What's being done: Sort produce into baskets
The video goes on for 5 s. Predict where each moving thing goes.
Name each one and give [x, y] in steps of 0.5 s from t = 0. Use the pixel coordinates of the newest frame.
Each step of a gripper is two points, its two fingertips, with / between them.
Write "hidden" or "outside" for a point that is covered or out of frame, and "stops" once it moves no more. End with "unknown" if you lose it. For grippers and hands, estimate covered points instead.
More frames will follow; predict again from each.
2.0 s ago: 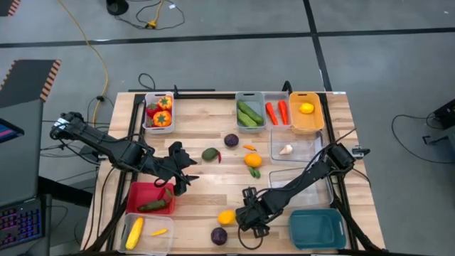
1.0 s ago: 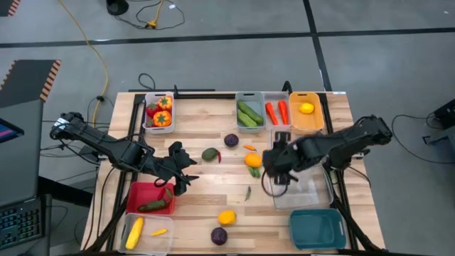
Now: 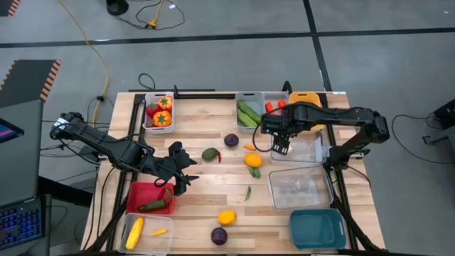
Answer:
robot's left gripper: [197, 164]/[199, 177] [202, 163]/[203, 176] [224, 165]/[224, 178] [247, 178]/[247, 189] [249, 189]/[250, 199] [247, 189]/[250, 198] [247, 189]/[249, 197] [247, 192]/[248, 194] [235, 194]/[235, 196] [202, 190]/[202, 192] [167, 190]/[167, 192]

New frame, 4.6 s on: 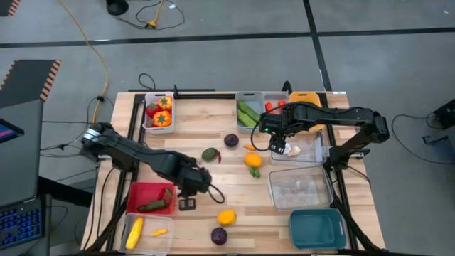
red chili: [219, 156] [219, 156] [219, 156] [219, 156] hidden hidden hidden hidden hidden hidden [188, 186]
robot's left gripper: [196, 189]/[196, 192] [162, 192]/[162, 194] [150, 191]/[150, 197] [162, 177]/[161, 185] [181, 162]/[181, 170] [181, 163]/[182, 170] stops
robot's right gripper: [275, 139]/[282, 124] [271, 138]/[277, 124] [253, 144]/[261, 130] [233, 164]/[239, 150] [214, 171]/[221, 158] [216, 164]/[223, 152] [217, 162]/[223, 153] [219, 160]/[221, 156] [220, 160]/[220, 159] [219, 167]/[219, 166] [192, 190]/[193, 189]

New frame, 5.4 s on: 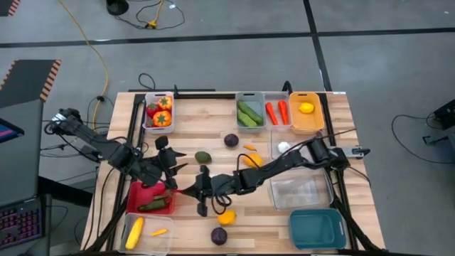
red chili: [177, 191] [170, 191] [163, 191] stops
robot's left gripper: [187, 156]/[188, 163] [187, 155]/[189, 162] [187, 155]/[189, 162] [187, 155]/[189, 162] [189, 153]/[191, 161] [191, 145]/[195, 158] [191, 137]/[197, 151] stops
robot's right gripper: [183, 194]/[183, 193] [170, 195]/[170, 194] [168, 196]/[169, 191] [183, 190]/[184, 182] [218, 173]/[219, 164] [243, 157]/[245, 150] [243, 156]/[246, 149] [242, 159]/[246, 148] [244, 158]/[250, 142] [245, 165]/[250, 150] [249, 167]/[253, 152]

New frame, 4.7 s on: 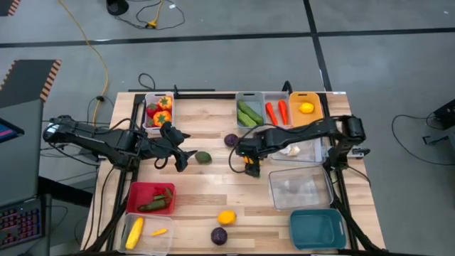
orange citrus fruit: [252, 160] hidden hidden hidden hidden [301, 109] [300, 111] stops
robot's right gripper: [248, 167]/[252, 152] [253, 167]/[256, 153] [252, 165]/[254, 155] [253, 151]/[254, 139] [283, 119]/[289, 109] [305, 112]/[313, 104] [305, 112]/[318, 101] [302, 114]/[315, 103] [274, 127]/[283, 113] [248, 145]/[255, 130] [245, 155]/[250, 144]

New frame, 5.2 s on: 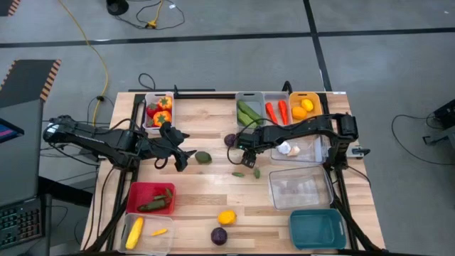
robot's left gripper: [190, 136]/[197, 150] [190, 136]/[197, 150] [190, 136]/[197, 150] [190, 136]/[197, 150] [197, 141]/[201, 157] [208, 153]/[209, 165] [209, 157]/[209, 162] [209, 159]/[209, 160] [209, 159]/[209, 160] [174, 183]/[174, 184] [155, 192]/[156, 195]
robot's right gripper: [246, 154]/[251, 144] [247, 152]/[253, 143] [249, 153]/[254, 145] [251, 151]/[252, 150] [236, 155]/[237, 153] [213, 160]/[214, 158] [211, 164]/[211, 162] [210, 163]/[211, 162] [211, 167]/[212, 161] [219, 169]/[220, 161] [222, 170]/[224, 162]

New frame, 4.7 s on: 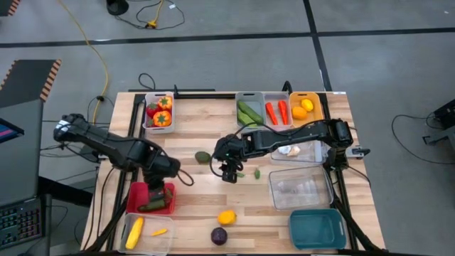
robot's left gripper: [160, 191]/[160, 192] [157, 189]/[158, 195] [170, 183]/[171, 191] [173, 183]/[174, 191] [175, 181]/[176, 189] [176, 181]/[177, 189] [176, 181]/[177, 189] [176, 181]/[177, 189] [179, 177]/[180, 186] [189, 169]/[189, 178] [189, 169]/[189, 178]
robot's right gripper: [219, 169]/[220, 161] [226, 172]/[227, 164] [233, 179]/[235, 171] [240, 181]/[241, 174] [240, 180]/[241, 175] [238, 180]/[239, 172] [232, 177]/[233, 170] [232, 173]/[233, 171] [233, 174]/[233, 172] [214, 174]/[214, 173] [199, 176]/[199, 175]

